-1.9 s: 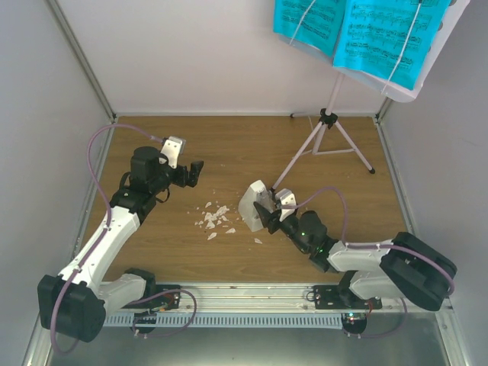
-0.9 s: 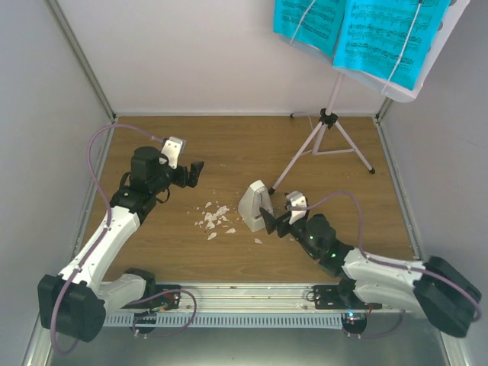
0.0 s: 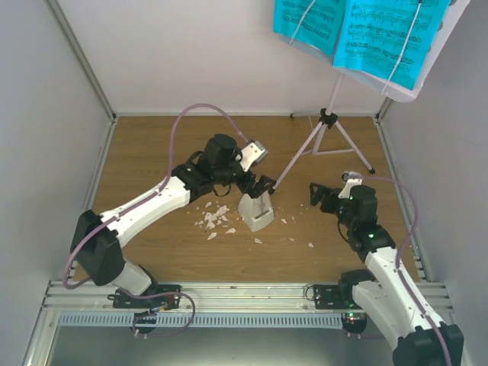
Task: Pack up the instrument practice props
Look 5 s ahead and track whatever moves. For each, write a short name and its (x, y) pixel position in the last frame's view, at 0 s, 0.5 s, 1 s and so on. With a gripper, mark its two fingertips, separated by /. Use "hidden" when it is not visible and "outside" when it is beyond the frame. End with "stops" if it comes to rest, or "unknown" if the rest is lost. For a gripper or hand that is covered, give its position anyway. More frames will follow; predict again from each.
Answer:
white metronome: (255, 207) (255, 207) (255, 207) (255, 207) (255, 207) (255, 206) (243, 197) (184, 172) (173, 172) stops
robot's left gripper: (258, 164)/(275, 184) (257, 176)/(273, 197) (258, 180)/(269, 194) (260, 182)/(267, 193) (257, 181)/(269, 198) (256, 183)/(265, 196) (238, 170)/(247, 180) (171, 150)/(184, 154) (158, 150)/(172, 153) (155, 146)/(175, 151) (162, 131)/(189, 140)
robot's right gripper: (311, 184)/(335, 190) (321, 175)/(348, 179) (321, 176)/(348, 180) (321, 177)/(349, 182) (322, 178)/(350, 181) (322, 178)/(350, 182) (323, 178)/(350, 182) (323, 178)/(351, 182) (323, 178)/(351, 182) (323, 178)/(351, 182) (331, 155)/(362, 157)

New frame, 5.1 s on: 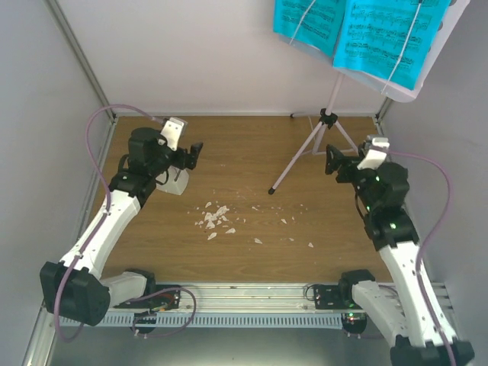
white metronome: (170, 172) (170, 172) (170, 172) (171, 172) (179, 175) (190, 179) (200, 183) (210, 187) (219, 191) stops
robot's left gripper: (174, 133)/(201, 144) (162, 134)/(190, 141) (157, 146)/(178, 148) (160, 147)/(179, 149) (163, 150)/(182, 152) (175, 154)/(189, 156) (211, 167)/(227, 171) (205, 165)/(231, 172) (190, 193)/(215, 200) (175, 198)/(200, 198) (180, 204)/(202, 203)
robot's right gripper: (328, 146)/(358, 147) (324, 132)/(349, 136) (323, 133)/(348, 135) (324, 135)/(350, 136) (324, 137)/(350, 138) (324, 140)/(350, 141) (323, 142)/(349, 143) (324, 144)/(350, 145) (300, 153)/(324, 146) (220, 169)/(239, 151) (206, 183)/(220, 165)

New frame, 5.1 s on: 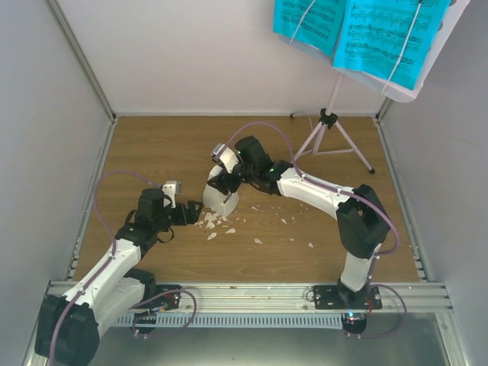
white metronome: (220, 191) (222, 193) (224, 195) (224, 195) (225, 195) (225, 195) (224, 195) (224, 195) (224, 195) (195, 185) (165, 175)
robot's left gripper: (182, 205)/(202, 205) (194, 215)/(214, 217) (196, 213)/(218, 217) (197, 213)/(217, 216) (199, 211)/(216, 213) (200, 210)/(216, 212) (193, 193)/(218, 198) (211, 166)/(236, 175) (218, 172)/(237, 181) (215, 172)/(229, 178) (152, 157)/(167, 157)
robot's right gripper: (208, 183)/(220, 168) (214, 185)/(222, 172) (214, 187)/(221, 174) (214, 188)/(221, 174) (214, 187)/(221, 174) (215, 187)/(222, 174) (212, 181)/(225, 158) (272, 166)/(294, 154) (281, 176)/(303, 166) (285, 179)/(308, 168) (289, 179)/(313, 168)

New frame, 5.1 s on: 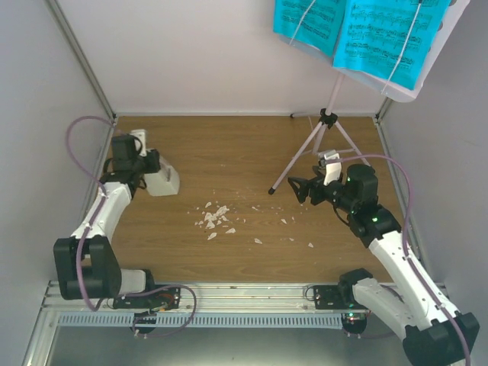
white metronome: (161, 174) (143, 171) stops
pink tripod music stand: (354, 78) (354, 78) (354, 78) (354, 78) (354, 78) (354, 78) (355, 80) (335, 87) (293, 97) (283, 104) (283, 105)
blue sheet music page: (389, 37) (389, 37) (389, 37) (389, 37) (389, 37) (389, 37) (391, 39) (372, 45) (338, 54) (338, 60) (340, 61)
blue sheet music page: (309, 22) (309, 22) (309, 22) (309, 22) (309, 22) (309, 22) (310, 23) (283, 31) (232, 45) (218, 53) (218, 55)
robot's left gripper: (143, 156)/(158, 154) (120, 154)/(147, 149) (147, 111)/(176, 113) (171, 153)/(198, 159) (166, 149)/(194, 155) (166, 150)/(193, 156) (166, 150)/(193, 156) (166, 151)/(194, 156) (171, 153)/(198, 159) (173, 154)/(200, 160) (176, 155)/(202, 161)
robot's right gripper: (289, 179)/(313, 168) (293, 179)/(318, 171) (321, 156)/(345, 159) (346, 112)/(364, 114) (330, 89)/(345, 83) (322, 84)/(330, 80) (325, 84)/(329, 82) (305, 95)/(309, 93) (262, 120)/(265, 116) (257, 130)/(261, 126) (259, 133)/(272, 125)

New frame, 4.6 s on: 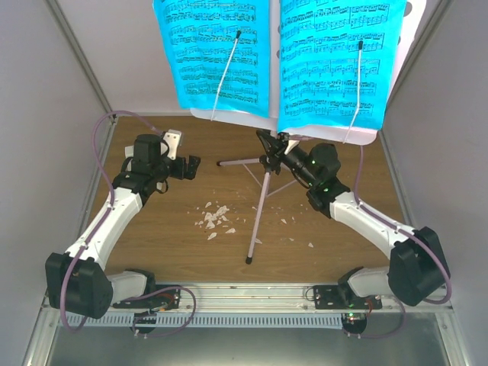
pink tripod music stand: (283, 105) (283, 105) (284, 105) (284, 105) (269, 104) (285, 102) stops
blue sheet music page: (339, 61) (341, 61) (342, 62) (342, 62) (321, 60) (345, 58) (345, 58) (344, 58) (344, 59) (347, 62) (350, 63)
blue sheet music page: (217, 54) (218, 55) (218, 56) (218, 56) (199, 55) (220, 54) stops
robot's left gripper: (174, 154)/(200, 160) (177, 155)/(203, 162) (172, 155)/(199, 162) (144, 142)/(174, 145) (154, 115)/(177, 133) (184, 116)/(202, 134) (241, 121)/(255, 144) (273, 115)/(289, 138) (276, 113)/(292, 136) (332, 123)/(349, 147) (362, 95)/(380, 113)
robot's right gripper: (258, 130)/(263, 127) (259, 134)/(278, 123) (275, 150)/(301, 140) (344, 149)/(369, 157) (383, 111)/(418, 110) (378, 120)/(412, 118) (380, 104)/(404, 98) (373, 96)/(387, 92) (371, 89)/(378, 86) (374, 92)/(375, 92) (371, 98)/(371, 98)

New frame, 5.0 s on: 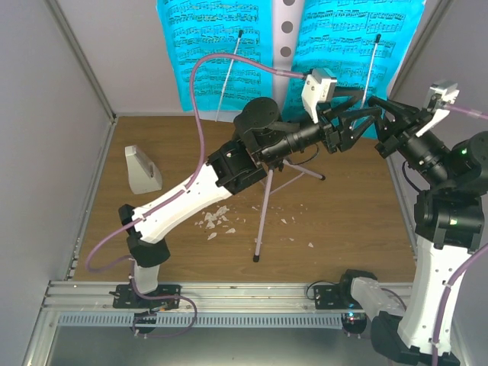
blue sheet music page: (350, 63) (351, 63) (368, 61) (437, 48) (446, 82) (417, 101) (387, 139) (372, 174) (366, 205) (368, 209) (362, 214)
robot's left gripper: (364, 95)/(381, 112) (372, 97)/(377, 102) (373, 101)/(374, 102) (370, 99)/(371, 99) (363, 94)/(366, 99) (343, 92)/(364, 121) (255, 126)/(272, 163) (223, 193)/(245, 212) (201, 198)/(224, 208) (209, 197)/(233, 206) (188, 180)/(211, 181)
robot's right gripper: (371, 98)/(371, 98) (371, 98)/(371, 98) (392, 90)/(392, 90) outside (452, 104)/(452, 104) (425, 125)/(425, 126) (386, 163)/(386, 163) (365, 197)/(365, 197) (365, 215)/(365, 215) (364, 206)/(377, 230) (379, 184)/(395, 208)

